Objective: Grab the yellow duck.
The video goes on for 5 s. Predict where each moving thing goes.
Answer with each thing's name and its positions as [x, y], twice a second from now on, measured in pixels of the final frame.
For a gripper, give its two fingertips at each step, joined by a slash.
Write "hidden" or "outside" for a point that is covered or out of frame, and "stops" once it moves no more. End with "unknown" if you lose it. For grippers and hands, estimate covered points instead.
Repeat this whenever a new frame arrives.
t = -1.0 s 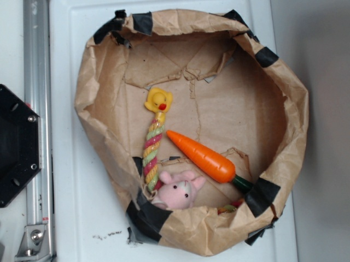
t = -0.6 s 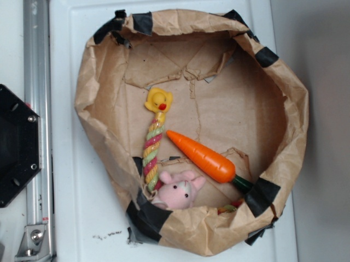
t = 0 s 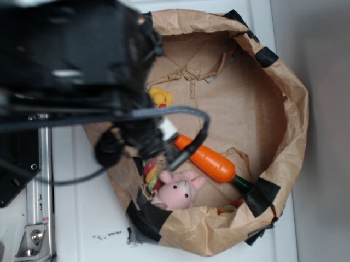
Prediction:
black robot gripper: [156, 146]/[137, 65] [183, 118]/[157, 59] [189, 112]/[161, 57] [189, 133]/[167, 81] [185, 139]/[168, 89] [181, 128]/[163, 83] [170, 121]/[153, 79] [161, 115]/[145, 77] [158, 115]/[145, 78] [157, 116]/[145, 79] [168, 115]/[152, 81]

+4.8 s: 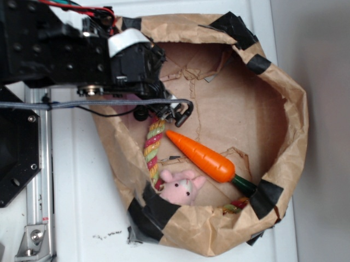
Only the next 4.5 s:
yellow rubber duck: hidden [145, 111] hidden hidden [145, 107] [145, 108] [145, 108] [147, 107] [149, 106] [187, 114]
black robot gripper: [161, 114]/[148, 81] [177, 118]/[158, 81] [170, 131]/[153, 90] [164, 126]/[147, 88] [161, 123]/[143, 88] [160, 122]/[144, 91] [159, 121]/[144, 94] [160, 121]/[146, 95] [163, 119]/[148, 94] [200, 126]/[183, 100]

